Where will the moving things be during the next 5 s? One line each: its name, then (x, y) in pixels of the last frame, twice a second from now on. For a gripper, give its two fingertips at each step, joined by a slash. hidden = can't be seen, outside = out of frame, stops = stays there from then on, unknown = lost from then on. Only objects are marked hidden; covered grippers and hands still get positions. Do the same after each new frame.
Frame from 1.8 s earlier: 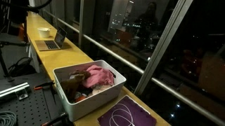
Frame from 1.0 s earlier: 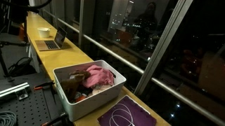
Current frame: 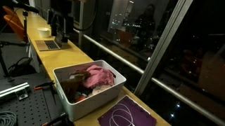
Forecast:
pink cloth: (98, 76) (98, 76) (98, 76) (98, 76) (98, 77) (97, 78) (96, 78) (94, 74) (89, 59) (72, 33) (65, 25)
pale peach cloth: (100, 90) (100, 90) (100, 90) (100, 90) (100, 90) (100, 90) (99, 89) (97, 85) (91, 74) (80, 55) (74, 46)
brown plush animal: (73, 84) (73, 84) (73, 84) (73, 84) (73, 84) (73, 83) (72, 83) (69, 82) (66, 74) (63, 76) (63, 75)
navy blue cloth: (90, 89) (90, 89) (90, 89) (90, 89) (90, 89) (90, 89) (89, 88) (89, 86) (91, 84) stops
gripper: (65, 42)/(54, 37) (86, 52)/(75, 46) (97, 64)/(87, 59) (103, 78)/(93, 72) (105, 82)/(96, 75) (100, 87)/(91, 81) (96, 87)/(91, 83) (91, 79)/(90, 79) (88, 61)/(88, 61) (76, 32)/(76, 32) (70, 23)/(70, 23)

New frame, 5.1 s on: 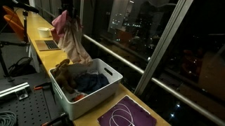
pink cloth: (64, 24) (66, 29) (67, 33) (68, 43) (68, 54) (69, 62) stops
pale peach cloth: (73, 45) (73, 46) (72, 48) (74, 53) (75, 59) (76, 63) stops
gripper: (70, 24)/(70, 24) (67, 28)/(67, 28) (72, 32)/(72, 32) (75, 34)/(71, 34) (82, 37)/(72, 36) (78, 47)/(69, 43) (67, 54)/(57, 49) (68, 58)/(57, 54) (69, 61)/(58, 57) (71, 64)/(59, 61) (68, 67)/(62, 65)

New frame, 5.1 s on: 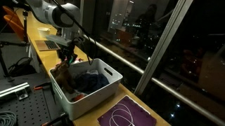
brown plush animal: (63, 76) (67, 74) (75, 62) (78, 43) (75, 34) (74, 39) (76, 48) (83, 62) (83, 62) hidden hidden
gripper: (68, 67)/(63, 66) (71, 65)/(69, 65) (81, 52)/(78, 51) (81, 33)/(79, 33) (76, 23)/(74, 24) (74, 29)/(72, 29) (79, 34)/(74, 34) (88, 34)/(77, 33) (103, 42)/(92, 40) (106, 59)/(95, 55) (97, 73)/(87, 69)

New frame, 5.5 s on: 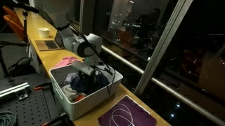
navy blue cloth: (89, 83) (90, 86) (91, 87) (92, 86) (92, 79) (91, 64) (85, 43) (78, 27) (75, 16) (75, 17) (72, 17)
light grey cloth: (72, 93) (72, 95) (72, 95) (73, 95) (75, 90) (75, 77) (69, 54) (63, 34) (58, 19) (60, 21) (58, 21)
lilac patterned cloth: (81, 77) (80, 80) (79, 82) (79, 82) (82, 83) (82, 82) (78, 71) (72, 56) (65, 39) (66, 41) (65, 42)
gripper: (91, 87)/(81, 82) (90, 97)/(81, 91) (89, 99)/(83, 94) (88, 97)/(86, 95) (90, 87)/(88, 85) (91, 66)/(89, 65) (84, 42)/(82, 41) (74, 16)/(71, 16) (71, 4)/(69, 4) (73, 13)/(71, 14) (69, 12)/(67, 12)

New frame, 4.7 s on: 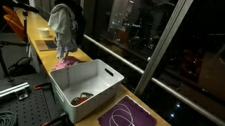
navy blue cloth: (75, 19) (71, 17) (71, 20) (72, 24) (78, 32) (83, 39) (83, 47) (79, 53) (76, 56) stops
light grey cloth: (61, 23) (58, 22) (59, 24) (61, 29) (69, 37) (75, 45) (75, 54) (70, 59) (67, 62) stops
lilac patterned cloth: (67, 43) (65, 42) (64, 44) (65, 47) (70, 52) (75, 56) (75, 59) (72, 62) (70, 63) stops
gripper: (72, 13)/(70, 14) (68, 12)/(66, 12) (68, 16)/(66, 16) (72, 18)/(70, 19) (80, 25)/(78, 25) (83, 37)/(81, 37) (83, 48)/(82, 47) (78, 54)/(75, 53) (82, 53)/(74, 49) (91, 51)/(81, 46) (95, 66)/(85, 60)

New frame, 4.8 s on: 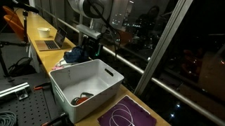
red and dark plush toy: (81, 100) (81, 100) (81, 100) (81, 100) (81, 101) (81, 101) (80, 86) (78, 64) (77, 49) (76, 44) (74, 51)
gripper: (94, 58)/(84, 53) (93, 77)/(83, 70) (92, 90)/(81, 84) (91, 100)/(80, 93) (90, 106)/(79, 99) (88, 108)/(80, 103) (84, 95)/(82, 94) (84, 67)/(83, 66) (82, 43)/(81, 43) (82, 45)/(81, 45) (79, 52)/(78, 52)

